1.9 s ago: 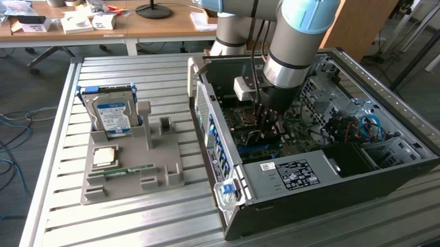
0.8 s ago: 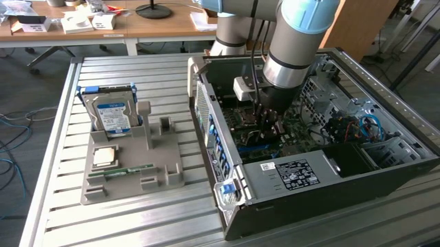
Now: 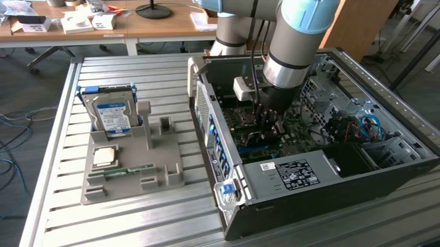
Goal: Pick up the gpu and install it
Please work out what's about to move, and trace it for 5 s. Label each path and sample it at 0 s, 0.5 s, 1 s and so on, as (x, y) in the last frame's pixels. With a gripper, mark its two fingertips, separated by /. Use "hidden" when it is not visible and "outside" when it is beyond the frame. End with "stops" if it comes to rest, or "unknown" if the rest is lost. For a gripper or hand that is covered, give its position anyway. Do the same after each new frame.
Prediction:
gripper: (257, 134)/(261, 142) (257, 132)/(261, 140) (259, 128)/(263, 136) (260, 124)/(264, 132) (262, 119)/(266, 127) (263, 115)/(267, 123) stops

